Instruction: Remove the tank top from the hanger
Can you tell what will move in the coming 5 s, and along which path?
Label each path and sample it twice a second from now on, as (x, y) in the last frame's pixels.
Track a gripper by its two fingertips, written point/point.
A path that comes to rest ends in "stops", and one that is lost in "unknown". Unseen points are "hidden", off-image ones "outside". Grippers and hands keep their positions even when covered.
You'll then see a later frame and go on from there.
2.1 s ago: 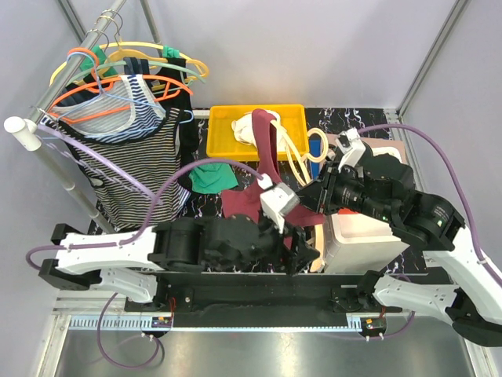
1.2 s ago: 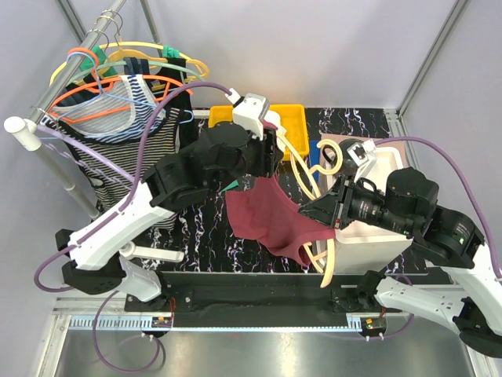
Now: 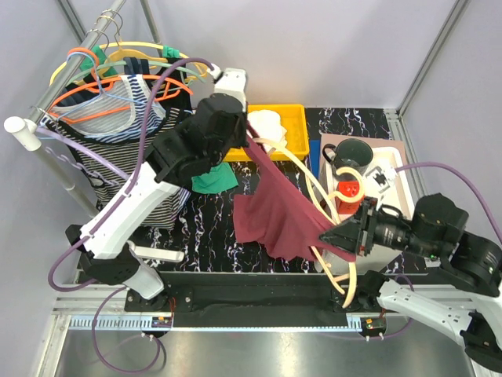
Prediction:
maroon tank top: (283, 211) (289, 210) (264, 205) (267, 224) (267, 224) (267, 225) (262, 228) (257, 231) stops
cream plastic hanger: (321, 211) (323, 193) (289, 159) (269, 147) (262, 146) (256, 143) (243, 126) (236, 116) (240, 122) (248, 116) (260, 108)
lilac plastic hanger: (85, 159) (86, 159) (95, 162) (93, 163) (92, 162) (95, 163) (95, 163) (94, 163) (94, 163) (94, 161) (90, 160)
robot's left gripper: (243, 125)/(243, 125) (238, 129)/(238, 129) (214, 126)/(226, 126) (213, 129)/(235, 124) (241, 117)/(254, 107) (247, 108)/(253, 101) (247, 77)/(248, 76) (243, 71)/(244, 70) (219, 74)/(219, 73) (227, 107)/(225, 89) (283, 154)/(292, 150)
robot's right gripper: (319, 234)/(320, 233) (330, 225)/(332, 223) (290, 181)/(292, 180) (270, 169)/(273, 167) (265, 171)/(268, 169) (263, 175)/(266, 174) (259, 175)/(277, 165) (270, 185)/(294, 169) (278, 189)/(284, 184) (287, 183)/(293, 179) (295, 185)/(301, 181)

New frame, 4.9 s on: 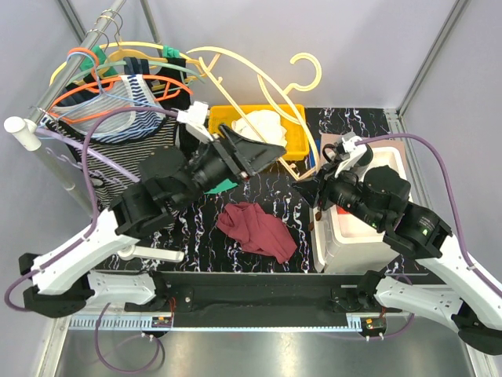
cream plastic hanger: (260, 108) (260, 112) (259, 115) (225, 127) (150, 117) (129, 109) (115, 110) (103, 115) (96, 126) (95, 137) (96, 131)
lilac plastic hanger: (89, 159) (94, 161) (94, 160) (93, 163) (86, 166) (89, 171) (86, 169) (81, 166) stops
robot's left gripper: (276, 153)/(284, 147) (309, 154)/(320, 153) (318, 146)/(320, 146) (287, 137)/(288, 137) (212, 108)/(213, 107) (175, 90)/(175, 89) (168, 88)/(168, 87) (145, 90)/(145, 89) (130, 94)/(129, 93) (129, 109)/(128, 106) (133, 124)/(127, 95)
robot's right gripper: (295, 183)/(301, 180) (297, 191)/(303, 187) (295, 196)/(300, 192) (298, 193)/(321, 183) (304, 192)/(327, 183) (305, 189)/(329, 181) (306, 189)/(330, 181) (305, 189)/(330, 181) (303, 189)/(327, 180) stops

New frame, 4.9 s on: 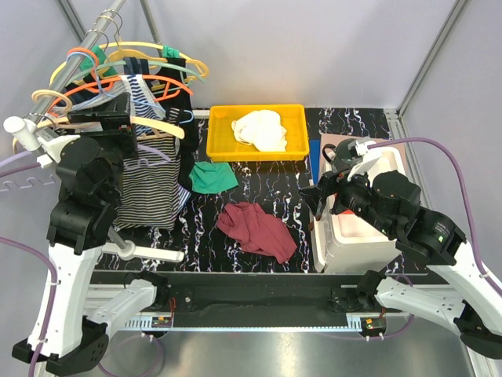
maroon tank top: (257, 231) (257, 231) (257, 231) (257, 231) (257, 231) (257, 231) (257, 231) (260, 235) (258, 238) (272, 194) (269, 135)
robot's left gripper: (132, 123)/(126, 95) (137, 130)/(130, 102) (150, 149)/(146, 127) (182, 152)/(190, 142) (263, 163)/(290, 172) (252, 223)/(277, 235) (249, 247)/(269, 260) (251, 235)/(275, 249) (252, 233)/(269, 242) (267, 205)/(268, 205) (267, 106)/(268, 106)
robot's right gripper: (301, 190)/(325, 181) (300, 190)/(325, 181) (296, 191)/(321, 181) (294, 192)/(319, 183) (303, 190)/(328, 182) (323, 190)/(350, 184) (316, 191)/(343, 185) (320, 191)/(347, 185) (321, 191)/(348, 186) stops

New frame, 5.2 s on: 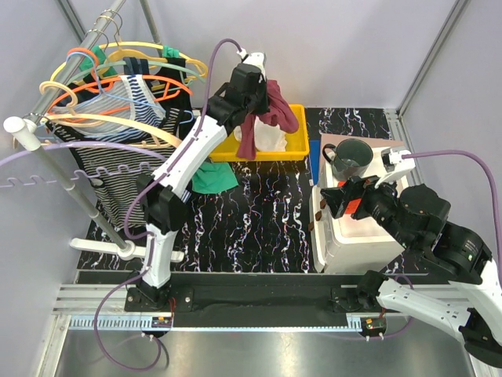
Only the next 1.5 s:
maroon tank top: (265, 116) (263, 117) (267, 102) (260, 130)
robot's left gripper: (266, 102)/(267, 103) (260, 102)/(262, 102) (257, 80)/(261, 79) (240, 105)/(264, 99)

